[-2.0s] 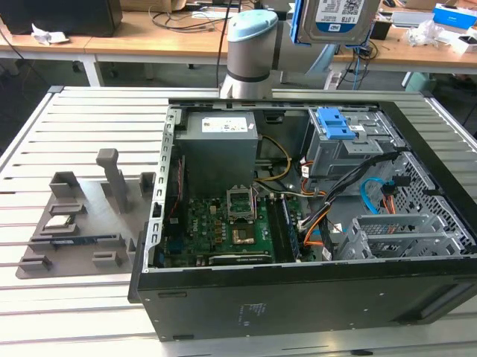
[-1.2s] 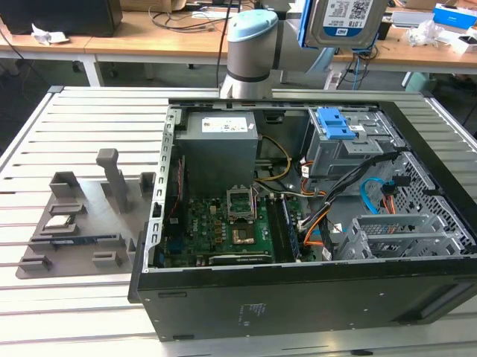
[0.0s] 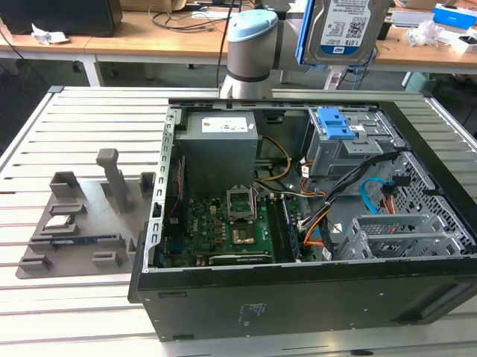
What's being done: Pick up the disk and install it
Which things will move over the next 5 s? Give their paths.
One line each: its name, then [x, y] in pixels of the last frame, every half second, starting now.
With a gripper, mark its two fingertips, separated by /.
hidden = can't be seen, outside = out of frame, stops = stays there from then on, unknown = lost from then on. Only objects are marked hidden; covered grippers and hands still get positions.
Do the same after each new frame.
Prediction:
hard disk in blue caddy: [345, 22] [346, 25] [348, 26] [350, 28] [352, 30] [354, 32] [357, 34] [359, 36] [360, 37] [362, 39] [364, 40]

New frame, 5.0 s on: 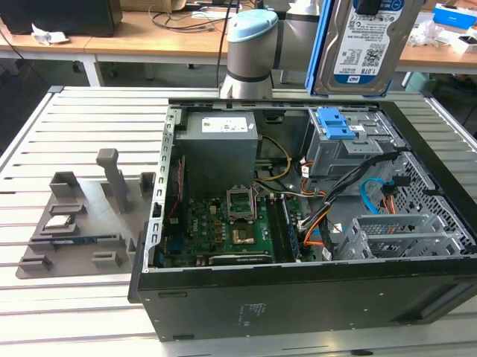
hard disk in blue caddy: [364, 40] [366, 42] [368, 44] [370, 46] [372, 47] [374, 49] [377, 51] [379, 53] [381, 54] [384, 56] [390, 61]
black two-finger gripper: [367, 13]/[363, 5] [369, 15]/[365, 7] [371, 17]/[366, 8] [373, 19]/[368, 10] [375, 21]/[370, 12] [377, 23]/[372, 14] [380, 26]/[374, 15] [382, 29]/[376, 18] [384, 33]/[378, 22] [387, 38]/[381, 27] [393, 45]/[387, 33]

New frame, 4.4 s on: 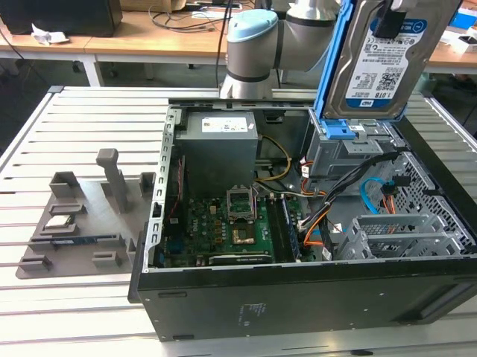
hard disk in blue caddy: [383, 55] [389, 60] [395, 65] [401, 70] [409, 72] [415, 73] [423, 74] [428, 75] [433, 76] [438, 77] [443, 78]
black two-finger gripper: [385, 36]/[379, 25] [392, 44]/[385, 32] [398, 51]/[391, 38] [405, 58]/[398, 45] [414, 61]/[406, 48] [422, 63]/[414, 50] [432, 65]/[424, 52] [441, 67]/[431, 53] [449, 68]/[438, 55] [457, 69]/[446, 56] [465, 70]/[454, 57]

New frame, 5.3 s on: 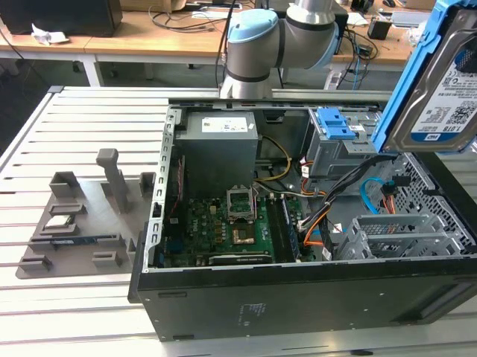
hard disk in blue caddy: [446, 78] [448, 80] [448, 83] [447, 86] [446, 88] [445, 90] [445, 92] [443, 96] [442, 104] [444, 117] [444, 126]
black two-finger gripper: [470, 71]/[458, 57] [471, 74]/[459, 60] [470, 77]/[459, 63] [470, 81]/[458, 67] [468, 84]/[457, 70] [467, 87]/[456, 72] [466, 90]/[455, 75] [465, 94]/[453, 79] [464, 102]/[452, 87] [467, 116]/[456, 100] [467, 126]/[456, 109]

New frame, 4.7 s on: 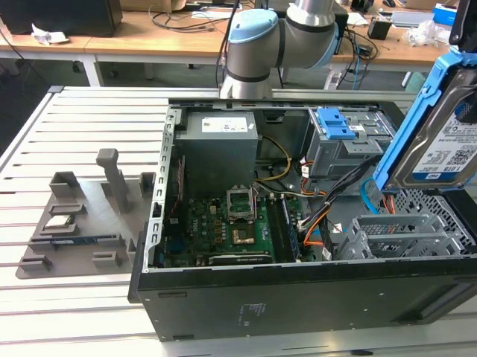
hard disk in blue caddy: [445, 122] [443, 129] [441, 136] [439, 143] [437, 150] [436, 154] [434, 158] [433, 161] [431, 165] [429, 169] [430, 170]
black two-finger gripper: [469, 121]/[457, 105] [467, 129]/[455, 112] [464, 136]/[452, 119] [462, 143]/[450, 126] [460, 150]/[448, 133] [458, 155]/[446, 137] [456, 159]/[444, 141] [455, 162]/[443, 144] [452, 167]/[440, 149] [450, 171]/[438, 153] [451, 171]/[439, 154]

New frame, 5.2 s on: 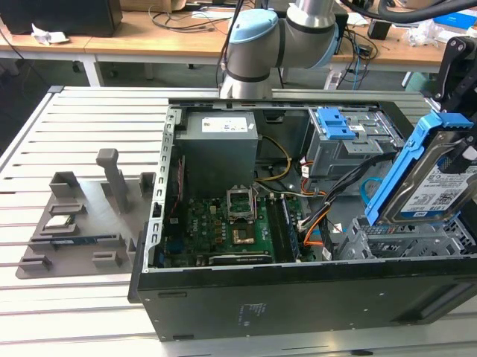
hard disk in blue caddy: [430, 170] [430, 170] [429, 171] [425, 176] [421, 182] [417, 187] [413, 192] [409, 197] [406, 202] [395, 222] [380, 250]
black two-finger gripper: [451, 172]/[439, 154] [451, 172]/[439, 154] [450, 173]/[438, 155] [446, 177]/[434, 159] [441, 182]/[430, 164] [437, 186]/[426, 168] [432, 191]/[421, 174] [428, 197]/[417, 179] [423, 202]/[412, 184] [419, 206]/[407, 186] [415, 210]/[400, 185]

